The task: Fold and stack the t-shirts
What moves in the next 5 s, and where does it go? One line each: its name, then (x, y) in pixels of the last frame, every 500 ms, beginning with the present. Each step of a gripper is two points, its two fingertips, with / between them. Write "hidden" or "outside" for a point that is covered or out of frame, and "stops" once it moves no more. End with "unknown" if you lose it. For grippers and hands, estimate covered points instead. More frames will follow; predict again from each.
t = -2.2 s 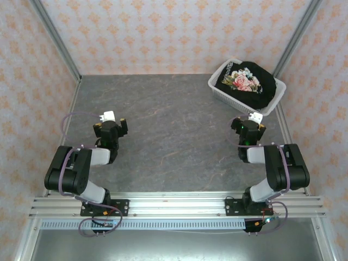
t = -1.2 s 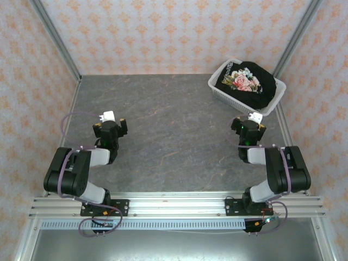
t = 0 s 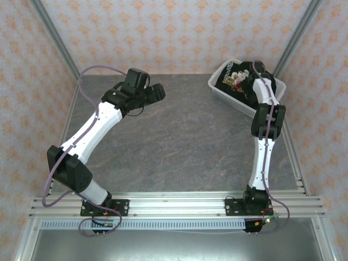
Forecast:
black t-shirt with floral print: (247, 85) (235, 77) (222, 68) (191, 101) (169, 131) (170, 129) (176, 129) (175, 130) (155, 132) (145, 137) (143, 138)
left gripper: (157, 90)/(163, 99) (150, 94)/(155, 102) (141, 98)/(147, 105) (139, 106)/(144, 113) (166, 124)/(170, 129) (208, 138)/(211, 140) (212, 119)/(214, 121) (191, 103)/(193, 105) (123, 101)/(125, 104) (109, 117)/(110, 120) (108, 119)/(109, 122)
right gripper: (234, 85)/(239, 90) (221, 70)/(225, 75) (206, 53)/(210, 58) (187, 89)/(189, 93) (199, 121)/(202, 127) (236, 115)/(244, 126) (238, 116)/(246, 128) (233, 117)/(242, 128) (200, 117)/(212, 127) (162, 115)/(170, 122) (161, 108)/(163, 111)

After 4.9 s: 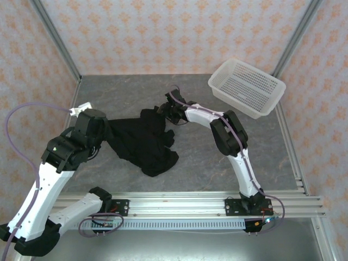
black t-shirt with floral print: (143, 139) (142, 136) (166, 105) (169, 96) (169, 109) (155, 118) (154, 119) (154, 119) (159, 120) (167, 123) (173, 124)
left gripper: (107, 120)/(108, 123) (110, 116)/(111, 119) (107, 91)/(109, 94) (94, 81)/(97, 84) (95, 57)/(98, 60) (109, 85)/(115, 91) (103, 119)/(112, 121) (96, 154)/(108, 151) (99, 162)/(112, 156) (105, 163)/(119, 154) (111, 160)/(122, 152)
right gripper: (158, 111)/(160, 114) (171, 101)/(173, 103) (203, 67)/(205, 65) (237, 51)/(240, 49) (213, 44)/(216, 42) (184, 80)/(187, 83) (193, 105)/(198, 109) (205, 130)/(212, 135) (211, 133)/(219, 138) (218, 130)/(225, 134) (220, 128)/(227, 132)

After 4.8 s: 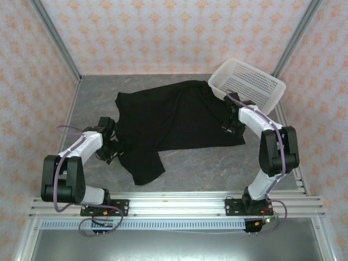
black t-shirt with floral print: (173, 124) (172, 125) (171, 126) (173, 124) (173, 124) (173, 124) (172, 124) (168, 126) (167, 127) (166, 128) (158, 131)
left gripper: (109, 163)/(123, 153) (113, 154)/(121, 150) (116, 147)/(118, 148) (116, 140)/(124, 135) (107, 150)/(118, 142) (108, 166)/(120, 158) (111, 163)/(118, 158) (100, 159)/(102, 157) (100, 158)/(103, 157) (101, 158)/(103, 156) (75, 120)/(77, 119)
right gripper: (222, 128)/(229, 132) (216, 128)/(222, 133) (212, 128)/(216, 134) (213, 126)/(218, 132) (214, 122)/(220, 127) (210, 123)/(219, 128) (214, 128)/(222, 132) (227, 132)/(231, 137) (224, 137)/(228, 141) (222, 141)/(226, 145) (220, 111)/(223, 114)

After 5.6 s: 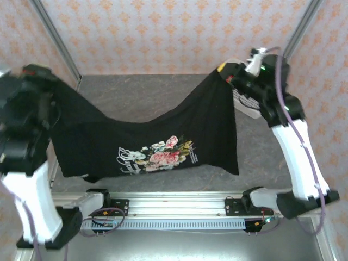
black t-shirt with floral print: (146, 135) (140, 92) (120, 47) (137, 111) (146, 123) (150, 127) (149, 127) (150, 127) (151, 127) (152, 126) (153, 124)
left gripper: (38, 66)/(41, 68) (32, 19)/(35, 21) (23, 21)/(27, 24) (101, 166)/(104, 167) (103, 179)/(106, 180) (98, 180)/(101, 181) (91, 174)/(94, 175) (91, 162)/(94, 163) (91, 150)/(94, 151) (93, 136)/(96, 137) (96, 121)/(99, 122)
right gripper: (217, 69)/(220, 71) (202, 30)/(204, 33) (225, 14)/(227, 17) (207, 128)/(210, 132) (215, 147)/(218, 151) (212, 155)/(216, 159) (208, 149)/(212, 153) (213, 150)/(217, 154) (218, 151)/(222, 156) (219, 147)/(223, 152) (217, 140)/(222, 146)

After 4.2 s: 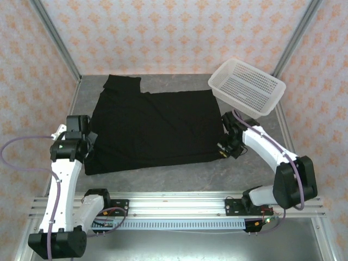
black t-shirt with floral print: (152, 127) (152, 125) (153, 123) (153, 123) (153, 121) (154, 120) (154, 120) (154, 120) (154, 120) (154, 120) (155, 126)
left gripper: (91, 145)/(94, 146) (95, 130)/(97, 131) (97, 117)/(100, 118) (98, 120)/(100, 121) (99, 115)/(102, 116) (99, 108)/(102, 110) (95, 110)/(101, 108) (91, 125)/(102, 118) (91, 148)/(101, 137) (90, 156)/(98, 147) (89, 160)/(93, 156)
right gripper: (220, 151)/(224, 156) (218, 144)/(223, 150) (216, 139)/(221, 144) (215, 134)/(220, 139) (216, 132)/(221, 137) (217, 131)/(221, 136) (217, 127)/(224, 134) (218, 127)/(229, 138) (217, 138)/(228, 149) (218, 144)/(227, 153) (224, 150)/(228, 155)

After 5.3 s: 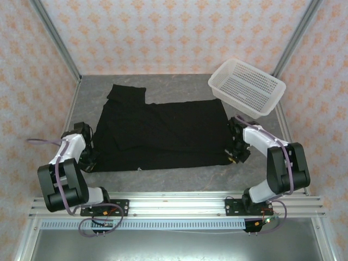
left gripper: (88, 170)/(92, 166) (89, 162)/(101, 148) (113, 153)/(120, 143) (114, 152)/(120, 141) (115, 151)/(121, 140) (117, 151)/(124, 140) (119, 152)/(126, 142) (120, 147)/(127, 139) (121, 137)/(127, 130) (131, 126)/(138, 122) (139, 122)/(145, 120)
right gripper: (228, 158)/(233, 162) (223, 142)/(235, 156) (219, 141)/(228, 157) (218, 134)/(223, 144) (221, 131)/(226, 139) (222, 130)/(227, 138) (220, 131)/(226, 140) (220, 131)/(226, 141) (220, 132)/(226, 141) (221, 134)/(228, 143) (221, 135)/(228, 145)

